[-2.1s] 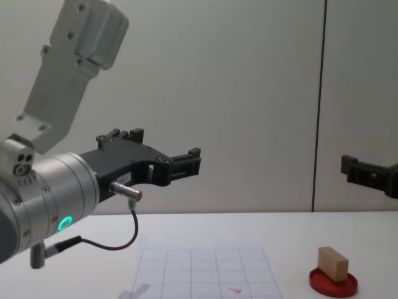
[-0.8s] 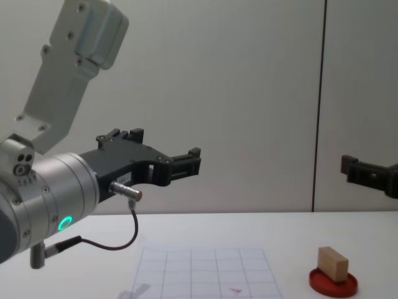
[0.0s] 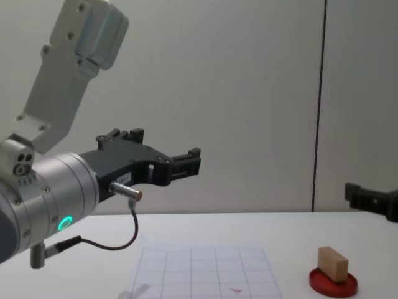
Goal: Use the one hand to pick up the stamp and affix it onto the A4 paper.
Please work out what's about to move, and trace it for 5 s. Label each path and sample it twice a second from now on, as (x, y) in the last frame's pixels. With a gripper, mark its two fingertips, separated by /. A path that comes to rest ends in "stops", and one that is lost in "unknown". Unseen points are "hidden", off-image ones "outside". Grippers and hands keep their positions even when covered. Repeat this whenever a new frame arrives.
robot's right gripper: (345, 187)/outside (347, 212)/outside (330, 215)/(385, 212) (321, 226)/(376, 224) (316, 238)/(370, 238) (312, 244)/(365, 245) (308, 250)/(361, 251) (307, 254)/(359, 255) (309, 256)/(354, 257) (320, 257)/(342, 257) (325, 257)/(337, 257)

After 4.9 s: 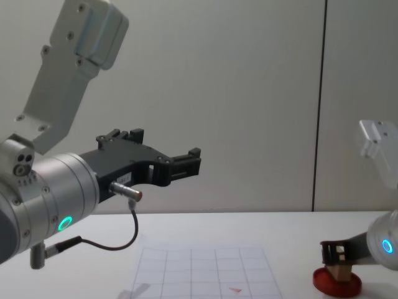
wooden block stamp: (337, 265) (337, 265) (340, 257) (346, 257) (346, 260) (343, 267) (341, 274) (341, 277) (334, 264) (327, 252) (310, 244)
round red ink pad: (337, 282) (337, 282) (337, 282) (337, 282) (337, 282) (337, 282) (336, 284) (336, 286) (332, 283) (329, 281) (328, 280)
robot's right gripper: (325, 257)/(337, 257) (325, 257)/(337, 257) (327, 251)/(339, 251) (334, 250)/(346, 250) (333, 254)/(345, 253) (328, 261)/(340, 260) (327, 272)/(339, 270) (328, 278)/(339, 277) (327, 274)/(338, 273) (316, 251)/(328, 250) (297, 230)/(308, 228)

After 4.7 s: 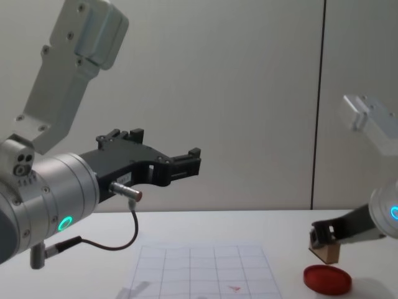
wooden block stamp: (325, 247) (300, 242) (275, 237) (256, 248) (237, 258) (224, 267) (217, 274) (212, 281) (211, 286) (213, 286) (218, 283)
white grid paper: (204, 275) (205, 276) (205, 277) (205, 277) (205, 277) (205, 277) (205, 277) (205, 277) (206, 277) (208, 276) (213, 275)
robot's right gripper: (311, 240)/(322, 239) (287, 228)/(298, 226) (263, 234)/(272, 230) (245, 247)/(253, 241) (224, 257)/(233, 251) (211, 265)/(220, 260) (203, 274)/(212, 268) (199, 281)/(207, 275) (199, 288)/(207, 282) (201, 289)/(210, 283) (204, 281)/(213, 276)

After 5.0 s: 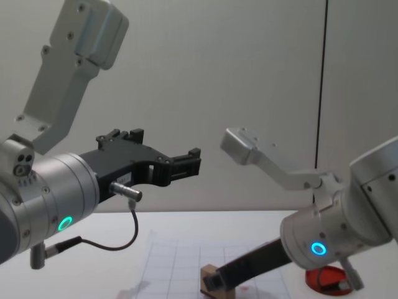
wooden block stamp: (218, 283) (237, 272) (257, 261) (277, 249) (304, 249) (332, 249) (340, 253) (337, 260) (334, 264) stops
robot's right gripper: (204, 281)/(213, 276) (205, 251)/(215, 247) (228, 239)/(238, 235) (265, 245)/(276, 242) (303, 242)/(314, 241) (328, 239)/(340, 238) (330, 251)/(342, 250) (326, 260)/(338, 259) (318, 256)/(330, 255) (306, 255)/(335, 252) (291, 246)/(342, 242)

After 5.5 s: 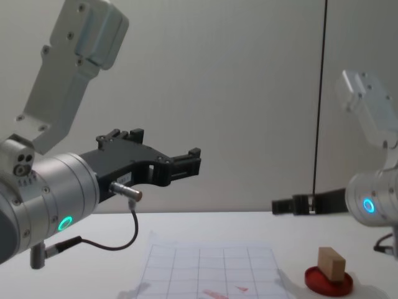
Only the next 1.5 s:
robot's right gripper: (273, 206)/(323, 206) (258, 176)/(307, 178) (254, 167)/(303, 169) (253, 164)/(302, 166)

